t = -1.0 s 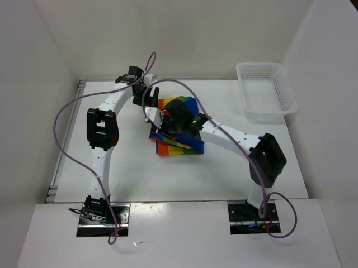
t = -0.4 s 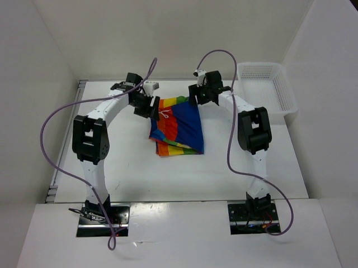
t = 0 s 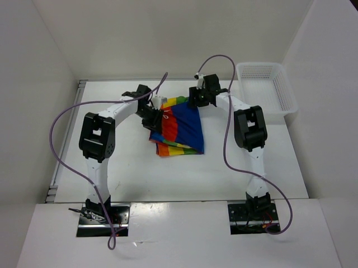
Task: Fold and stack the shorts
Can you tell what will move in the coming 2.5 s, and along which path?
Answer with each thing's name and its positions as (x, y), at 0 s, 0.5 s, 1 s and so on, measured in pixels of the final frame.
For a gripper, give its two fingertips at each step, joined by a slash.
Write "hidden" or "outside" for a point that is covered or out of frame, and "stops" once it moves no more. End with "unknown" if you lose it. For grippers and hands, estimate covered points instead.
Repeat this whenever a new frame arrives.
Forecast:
robot's left gripper: (157, 132)/(161, 133) (155, 140)/(157, 141) (146, 132)/(158, 135) (114, 104)/(131, 107) (84, 115)/(102, 113) (84, 117)/(103, 115)
robot's right gripper: (187, 106)/(195, 105) (193, 105)/(195, 105) (188, 93)/(202, 91) (230, 87)/(248, 80) (247, 108)/(267, 103) (243, 111)/(263, 107)

